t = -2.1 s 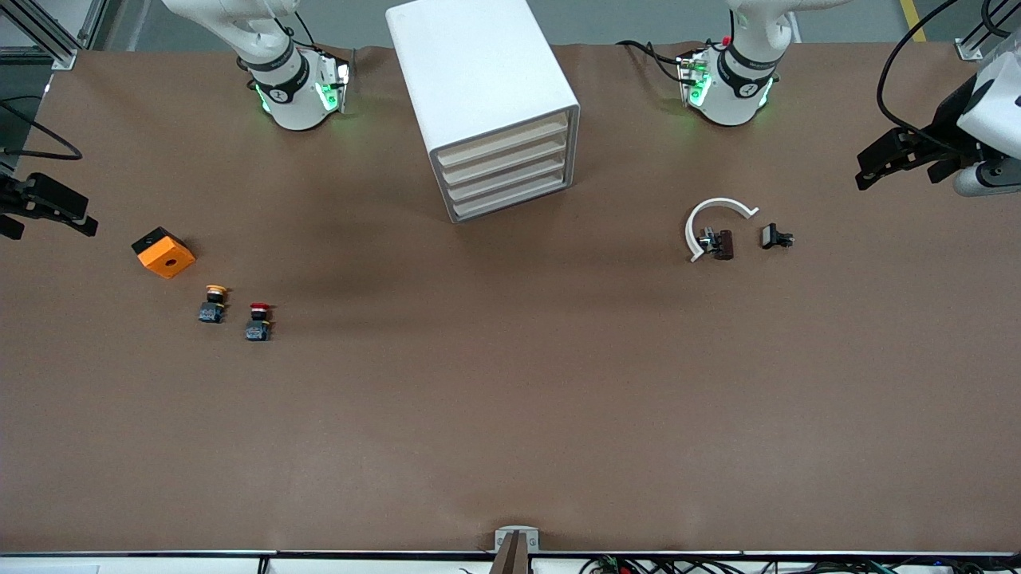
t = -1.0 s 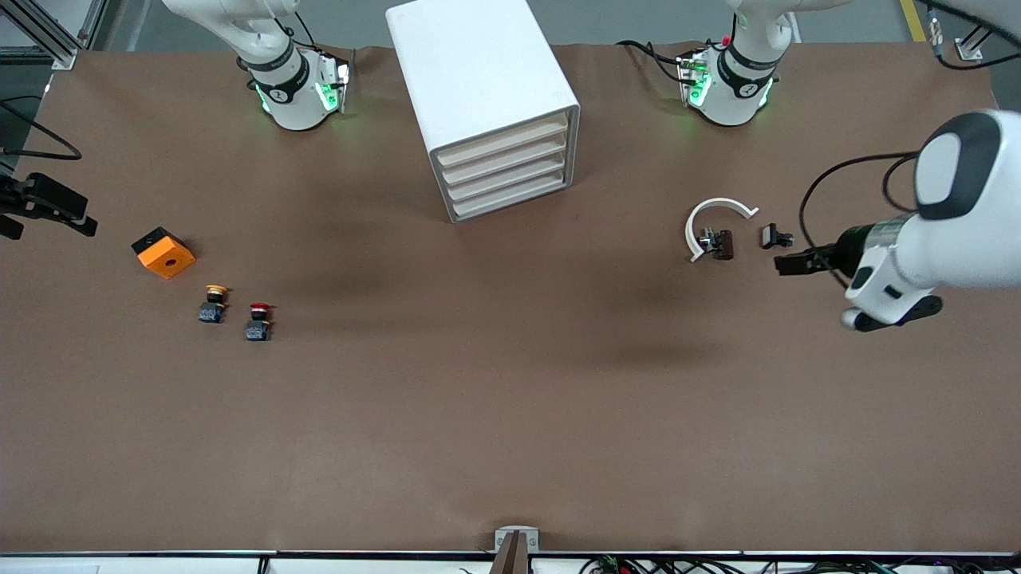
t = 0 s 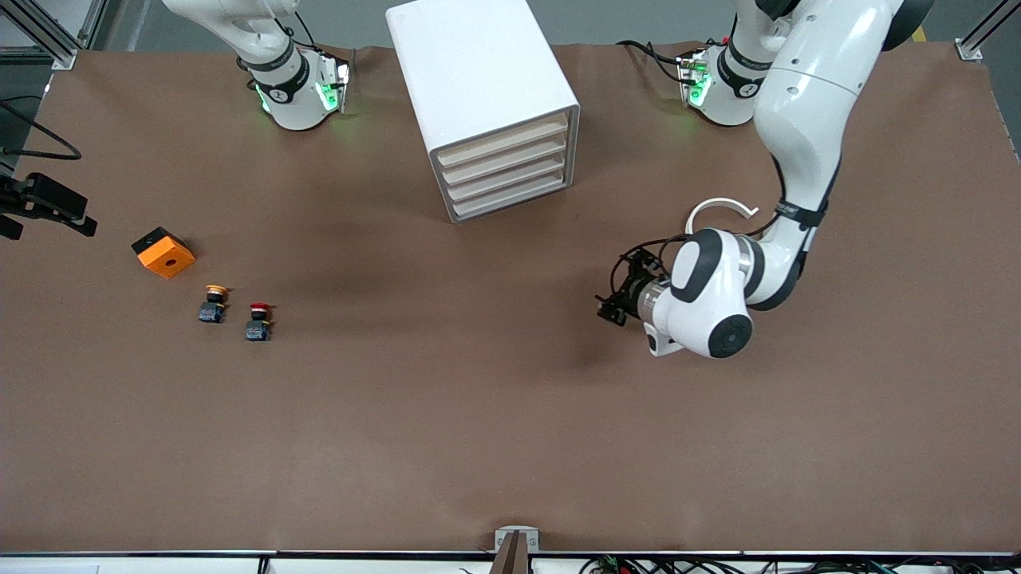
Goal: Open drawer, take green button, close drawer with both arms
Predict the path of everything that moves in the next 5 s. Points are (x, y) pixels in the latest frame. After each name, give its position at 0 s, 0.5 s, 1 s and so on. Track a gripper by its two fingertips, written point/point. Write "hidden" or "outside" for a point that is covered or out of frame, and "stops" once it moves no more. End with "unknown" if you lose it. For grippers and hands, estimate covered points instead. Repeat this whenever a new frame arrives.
white drawer: (499, 142) (499, 142) (499, 142) (499, 142) (499, 142) (501, 147) (506, 163) (515, 187) (518, 195) stops
green push button: hidden hidden hidden hidden hidden hidden (515, 180) (525, 203) (527, 212) stops
robot's left gripper: (599, 296)/(621, 259) (549, 274)/(551, 235) (526, 233)/(523, 199) (510, 199)/(509, 174) (508, 186)/(508, 175) (510, 184)/(509, 180) (523, 207)/(522, 203) (534, 231)/(533, 227) (547, 254)/(545, 242) (570, 288)/(564, 254) (629, 321)/(623, 280)
robot's right gripper: (23, 233)/(92, 230) (23, 233)/(93, 230) (23, 233)/(93, 230) (23, 233)/(93, 230) (26, 233)/(95, 230) (32, 234)/(102, 230) (67, 240)/(136, 231) (127, 242)/(192, 239) (250, 205)/(309, 219) (378, 189)/(426, 216) (461, 207)/(499, 237)

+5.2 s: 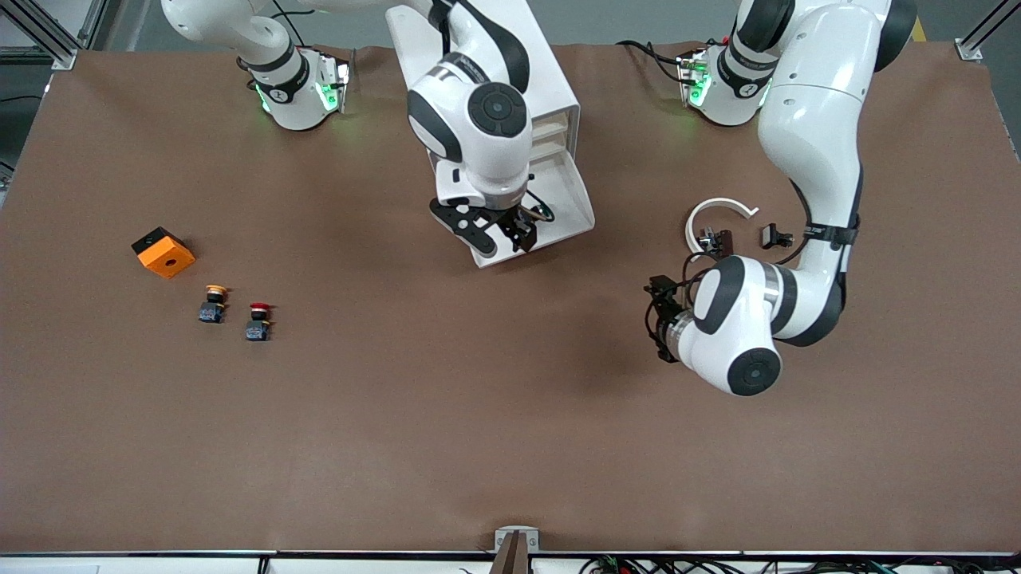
white drawer: (520, 199) (520, 199) (520, 199) (520, 199) (520, 199) (520, 199) (520, 199) (520, 199) (520, 199) (518, 196) (507, 168)
green push button: (528, 217) (528, 217) (528, 217) (528, 217) (528, 217) (528, 217) hidden (413, 207) (315, 233) (281, 278) (294, 309)
robot's left gripper: (651, 330)/(646, 288) (701, 349)/(703, 302) (717, 351)/(741, 307) (739, 341)/(780, 309) (748, 338)/(793, 316) (732, 331)/(776, 312) (695, 325)/(738, 310) (625, 309)/(665, 295) (576, 268)/(614, 254) (559, 246)/(597, 233) (537, 221)/(574, 207)
robot's right gripper: (478, 218)/(514, 246) (498, 223)/(530, 252) (498, 215)/(527, 246) (501, 211)/(530, 240) (510, 218)/(525, 235) (513, 219)/(526, 232) (505, 217)/(518, 231) (425, 216)/(443, 230) (282, 249)/(305, 254) (264, 301)/(285, 302) (281, 328)/(301, 326)

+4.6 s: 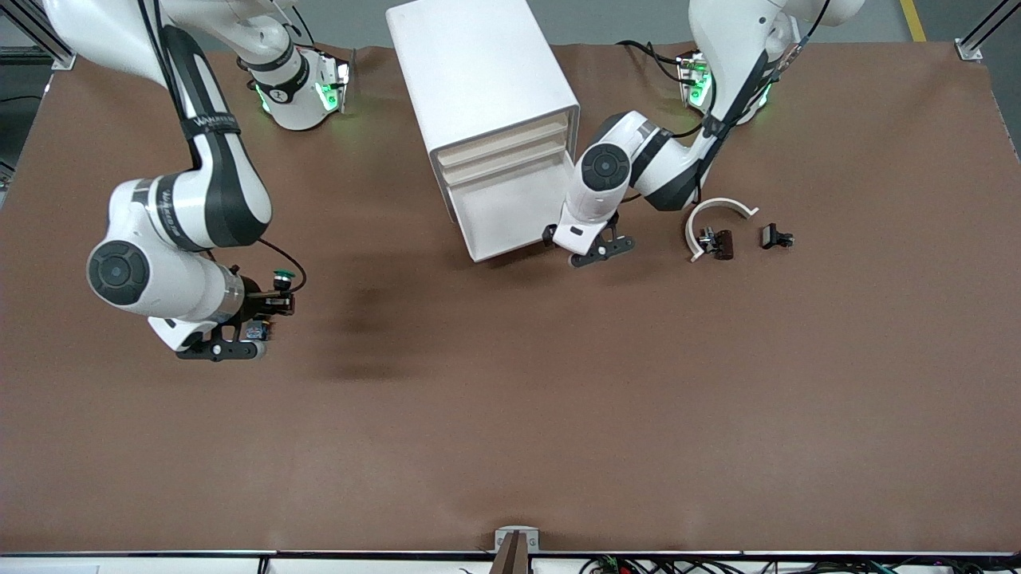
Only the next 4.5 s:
white drawer: (517, 195) (504, 161) (500, 146) stops
green push button: (281, 289) (298, 314) (305, 321) stops
robot's left gripper: (555, 242)/(593, 229) (533, 212)/(570, 198) (520, 192)/(556, 178) (524, 212)/(560, 195) (591, 279)/(624, 253) (672, 319)/(706, 293) (763, 319)/(807, 296) (845, 295)/(901, 278) (884, 241)/(950, 231) (870, 194)/(937, 189)
robot's right gripper: (267, 310)/(288, 310) (286, 331)/(305, 330) (294, 337)/(312, 335) (291, 337)/(313, 335) (274, 338)/(316, 334) (240, 329)/(286, 324) (173, 293)/(224, 291) (119, 260)/(175, 258) (55, 247)/(121, 247) (47, 246)/(114, 246)

